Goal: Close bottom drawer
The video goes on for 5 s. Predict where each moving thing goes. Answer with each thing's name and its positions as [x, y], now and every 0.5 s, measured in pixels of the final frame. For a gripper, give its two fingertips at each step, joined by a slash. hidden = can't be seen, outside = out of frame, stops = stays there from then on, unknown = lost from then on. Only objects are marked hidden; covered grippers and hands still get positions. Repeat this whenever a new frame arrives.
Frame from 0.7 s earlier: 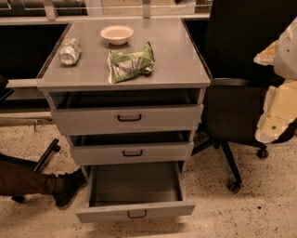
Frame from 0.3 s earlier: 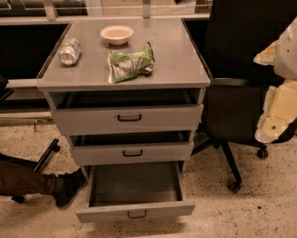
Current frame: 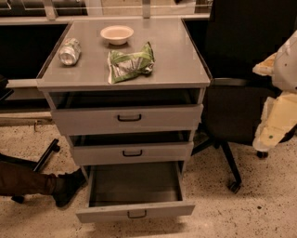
white robot gripper with yellow fingers: [253, 70]/[258, 148] [235, 104]/[242, 173] [227, 117]/[236, 183] [222, 129]/[230, 191] [204, 156]/[213, 208] [199, 162]/[205, 214] [193, 175]/[197, 225] [185, 192]/[189, 236] [174, 209]/[182, 236] [173, 212]/[181, 236] [172, 213]/[181, 236]

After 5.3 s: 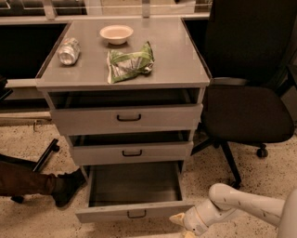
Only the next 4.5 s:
gray drawer with black handle: [135, 192] [135, 192] [135, 192] [135, 192] [135, 192] [135, 189] [135, 186] [135, 183] [135, 182] [135, 173]
white robot gripper with yellow fingers: [170, 218]/[178, 236] [163, 221]/[171, 236] [160, 217]/[166, 236] [160, 214]/[164, 236] [161, 211]/[162, 236] [159, 207]/[159, 236] [155, 204]/[153, 236] [151, 201]/[149, 236] [150, 198]/[149, 232] [154, 184]/[150, 218]

